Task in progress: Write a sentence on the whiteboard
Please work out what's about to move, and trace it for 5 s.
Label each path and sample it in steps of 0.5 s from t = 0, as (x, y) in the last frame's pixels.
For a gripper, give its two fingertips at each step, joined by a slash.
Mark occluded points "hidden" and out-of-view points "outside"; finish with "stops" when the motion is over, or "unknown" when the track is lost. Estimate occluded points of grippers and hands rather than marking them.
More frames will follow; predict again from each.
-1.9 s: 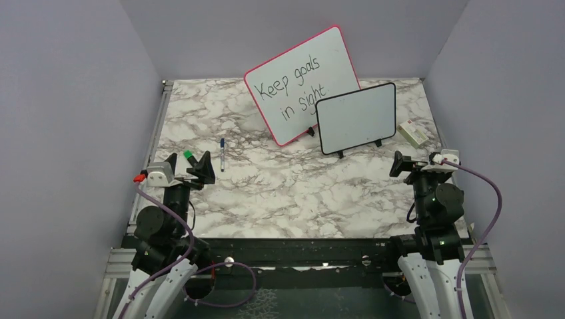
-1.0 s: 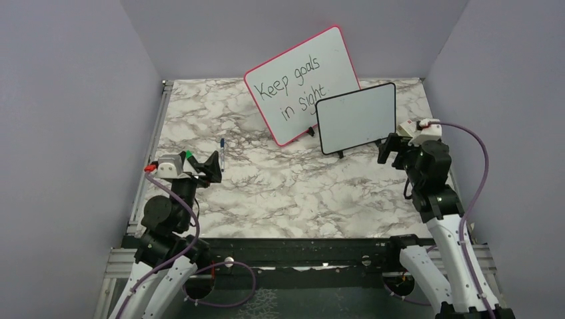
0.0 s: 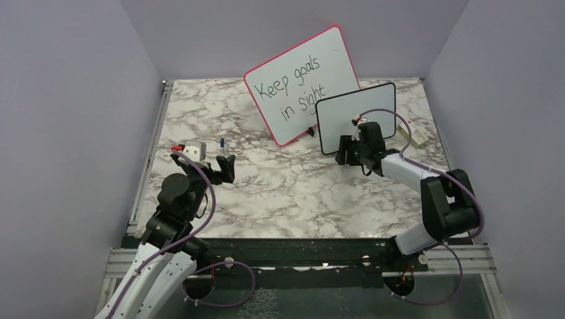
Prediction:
black-framed whiteboard: (356, 118) (357, 117) (347, 126) (330, 139) (316, 151) stops
robot's left gripper: (204, 151)/(233, 154) (205, 149)/(234, 154) (205, 149)/(234, 154) (201, 149)/(230, 153) (197, 150)/(227, 152) (199, 152)/(229, 153) (203, 148)/(231, 146) (209, 147)/(227, 145) (217, 153)/(224, 152) (220, 152)/(224, 152) (222, 153)/(223, 153)
robot's right gripper: (337, 158)/(350, 158) (336, 151)/(341, 151) (331, 157)/(334, 156) (311, 177)/(314, 176) (299, 188)/(302, 187) (299, 187)/(311, 184) (319, 171)/(338, 169) (337, 170)/(358, 168) (340, 168)/(363, 165) (338, 167)/(360, 163) (333, 168)/(356, 162)

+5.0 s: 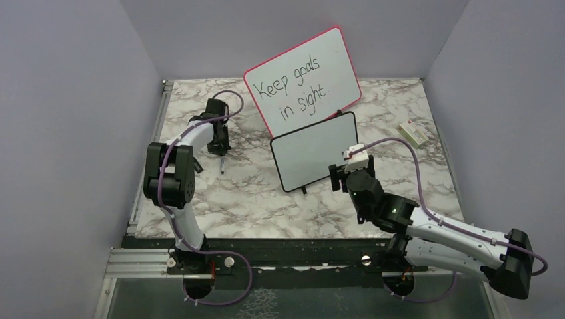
white marker pen: (222, 157) (233, 145) (252, 147) (269, 149) (282, 147) (289, 144) (290, 144) (290, 145) (297, 147) (305, 158) (309, 173)
blue marker cap: hidden (230, 128) (245, 130) (260, 133) (272, 134) (276, 130) (277, 131) (278, 133) (285, 135) (291, 149) (293, 168)
robot's left gripper: (222, 153)/(223, 153) (232, 137)/(232, 137) (250, 137)/(251, 137) (267, 142)/(267, 142) (283, 144)/(283, 144) (285, 139)/(285, 139) (286, 139)/(286, 139) (287, 142)/(287, 142) (284, 148)/(287, 142) (258, 148)/(279, 149) (269, 156)/(284, 178)
robot's right gripper: (334, 168)/(356, 162) (322, 165)/(349, 157) (301, 163)/(324, 155) (287, 156)/(307, 150) (282, 153)/(296, 149) (284, 151)/(290, 149) (288, 151)/(292, 150) (292, 149)/(295, 148) (298, 149)/(300, 149) (310, 155)/(312, 154) (314, 174)/(315, 173)

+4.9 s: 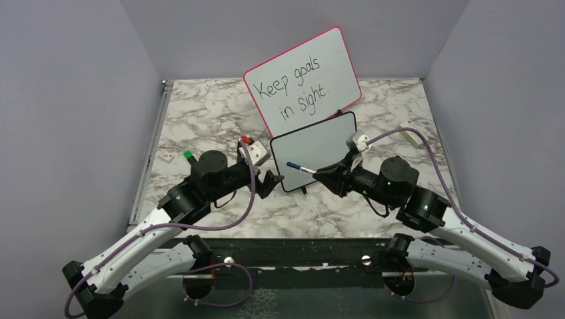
white marker pen: (309, 171) (307, 180) (305, 186) (305, 188) (310, 188) (321, 182) (327, 173) (327, 165) stops
blue marker cap: (293, 166) (291, 176) (289, 185) (289, 187) (288, 187) (281, 176) hidden hidden hidden hidden (236, 161)
robot's left gripper: (267, 155)/(283, 176) (288, 172)/(292, 187) (293, 182)/(294, 194) (293, 186)/(293, 190) (292, 186)/(292, 189) (282, 181)/(283, 184) (261, 154)/(263, 156) (236, 145)/(238, 146) (233, 161)/(236, 161) (233, 160)/(236, 160) (225, 161)/(240, 162)
robot's right gripper: (314, 174)/(315, 172) (311, 184)/(312, 182) (309, 188)/(310, 185) (310, 188)/(311, 186) (315, 190)/(316, 187) (331, 186)/(332, 183) (331, 175)/(332, 173) (332, 166)/(334, 164) (331, 169)/(333, 167) stops

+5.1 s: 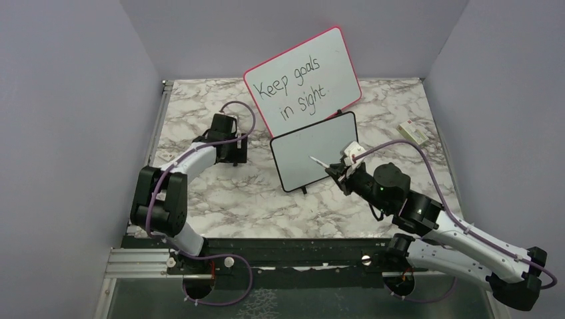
white marker pen: (325, 165) (323, 157) (323, 155) (319, 156) (315, 159) (308, 159) (301, 159) (294, 158) (291, 155) stops
robot's left gripper: (221, 158)/(242, 159) (225, 136)/(249, 140) (258, 134)/(272, 142) (274, 133)/(279, 136) (279, 138)/(280, 139) stops
robot's right gripper: (327, 167)/(329, 166) (326, 159)/(328, 158) (326, 157)/(328, 155) (321, 158)/(323, 157) (316, 160)/(318, 158) (307, 161)/(309, 159) (297, 161)/(299, 159) (292, 158)/(294, 157) (290, 155)/(292, 154) stops

